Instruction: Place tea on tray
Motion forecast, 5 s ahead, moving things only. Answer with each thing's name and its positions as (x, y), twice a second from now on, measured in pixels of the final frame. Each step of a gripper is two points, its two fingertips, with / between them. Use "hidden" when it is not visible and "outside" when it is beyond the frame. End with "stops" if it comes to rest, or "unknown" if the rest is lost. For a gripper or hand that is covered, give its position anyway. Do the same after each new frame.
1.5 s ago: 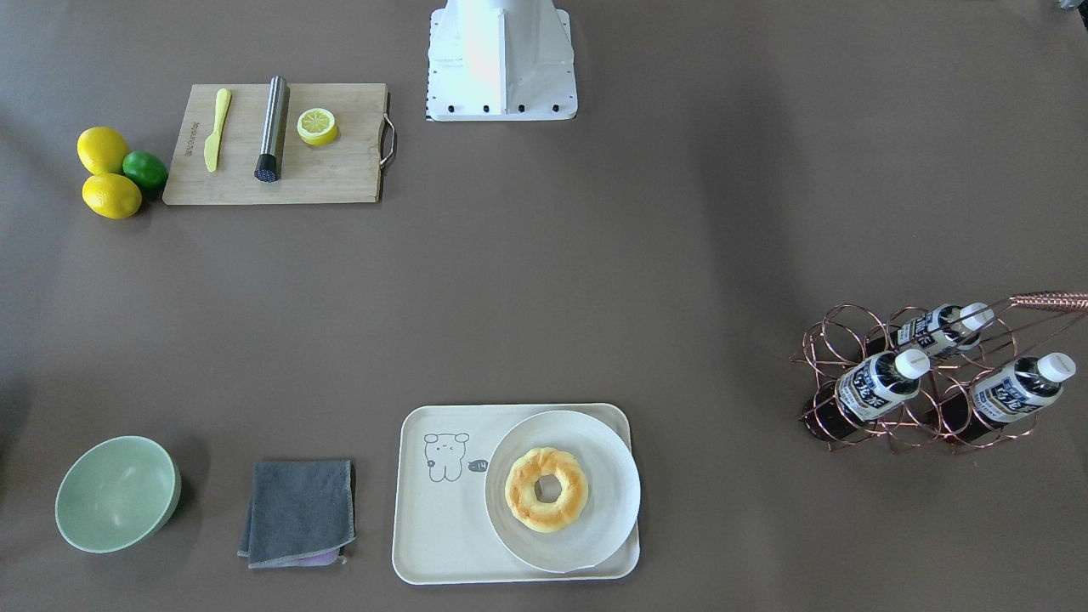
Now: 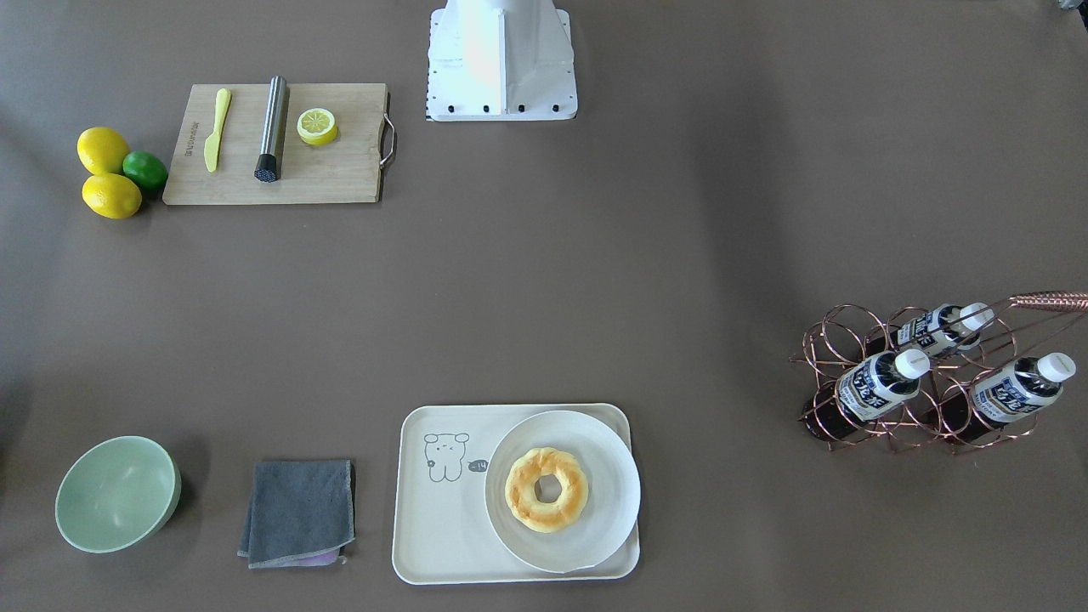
robot's left gripper: outside outside outside outside/(1075, 146) outside/(1023, 177) (1026, 240)/(960, 231) (993, 283)/(926, 276) (985, 309)/(923, 300) (982, 314)/(923, 304) (979, 312)/(937, 305) (976, 306)/(949, 301)

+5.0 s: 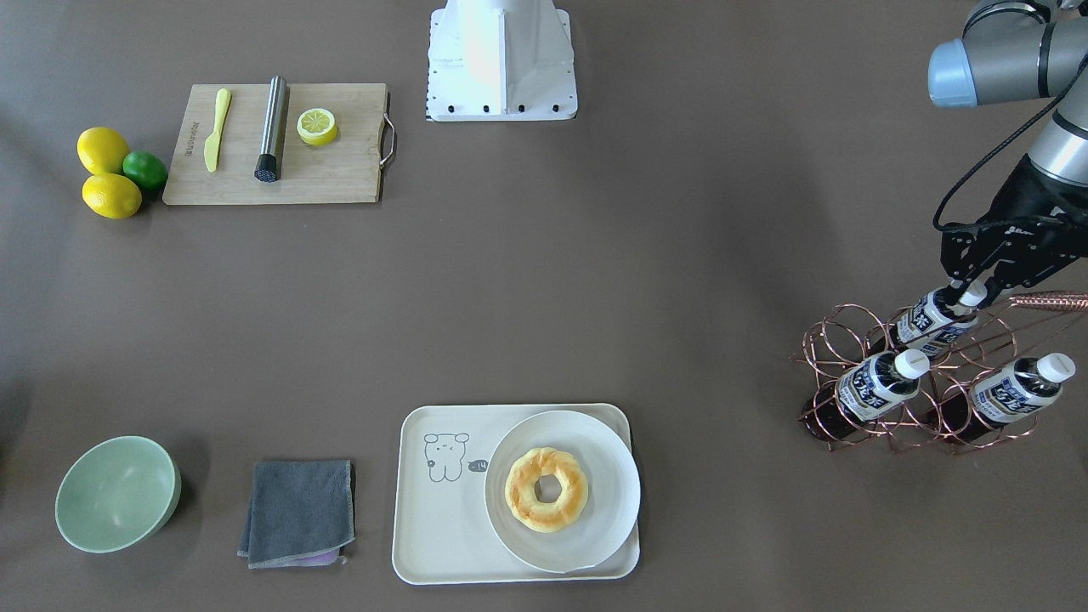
dark tea bottle with white cap: (923, 325) (955, 282) (987, 239) (880, 210) (743, 194) (608, 222) (552, 235) (527, 238) (521, 236) (515, 233) (510, 231)
robot's left gripper: (977, 305)/(950, 301) (1032, 278)/(1004, 272) outside/(1066, 193) (999, 140)/(964, 136) (792, 151)/(758, 151) (632, 187)/(600, 186) (560, 209)/(531, 208) (541, 207)/(514, 206) (536, 205)/(509, 203) (528, 205)/(502, 203) (522, 203)/(496, 201)

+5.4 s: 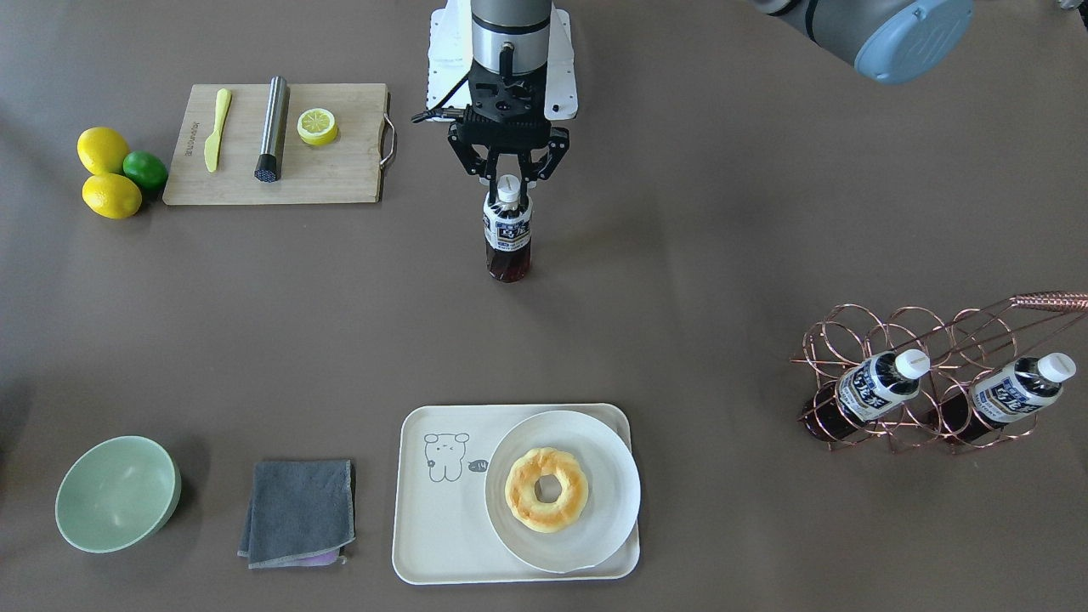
dark tea bottle with white cap: (507, 229) (507, 229) (507, 229) (507, 229) (507, 229) (507, 229) (507, 230) (508, 232) (509, 233) (499, 259) (464, 336)
robot's left gripper: (520, 201)/(494, 200) (536, 195)/(476, 190) (587, 185)/(519, 177) (693, 198)/(624, 190) (792, 218)/(723, 205) (812, 220)/(743, 207) (892, 202)/(823, 189) (918, 199)/(850, 184) (925, 195)/(859, 181) (949, 191)/(884, 177) (1029, 168)/(966, 154)
robot's right gripper: outside outside outside (147, 197)/(64, 227) (390, 177)/(313, 197) (512, 152)/(441, 167) (534, 169)/(470, 178) (532, 187)/(477, 193) (527, 190)/(495, 194) (519, 198)/(493, 201) (472, 278)/(442, 281)

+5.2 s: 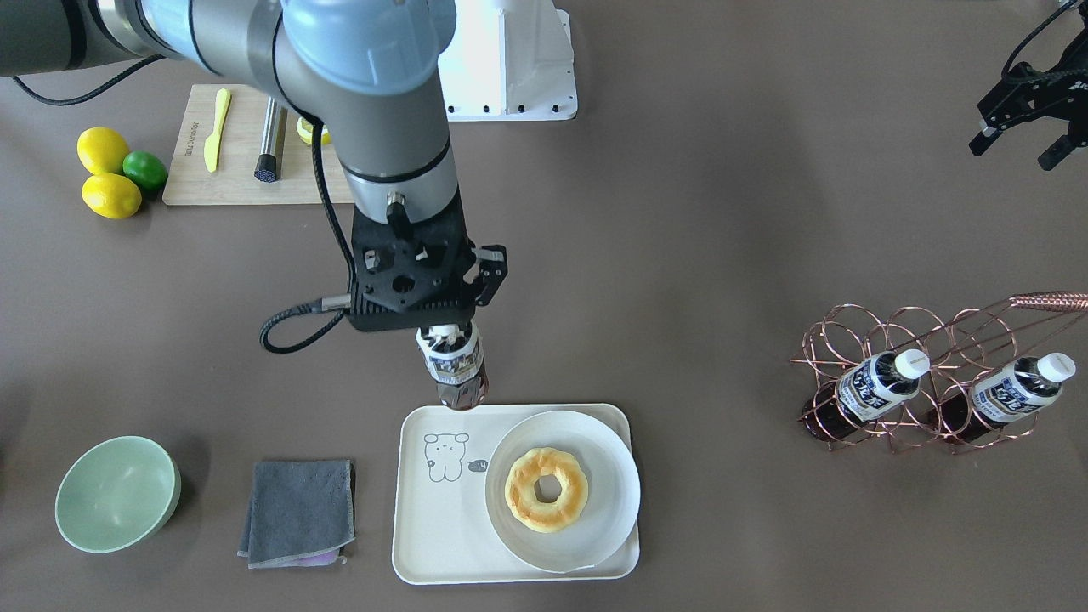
dark tea bottle with white cap: (452, 360) (439, 425) (427, 482) (432, 478) stops
robot's left gripper: (1040, 165)/(977, 151) (1052, 161)/(987, 147) (1058, 155)/(994, 141) (1059, 153)/(995, 139) (1058, 154)/(995, 139) (1062, 159)/(999, 148) outside/(1060, 154) outside stops
robot's right gripper: (466, 322)/(435, 326) (435, 441)/(402, 445) (430, 464)/(398, 468) (442, 458)/(409, 463) (464, 446)/(387, 459) (336, 376)/(237, 395) (74, 285)/outside outside outside outside outside

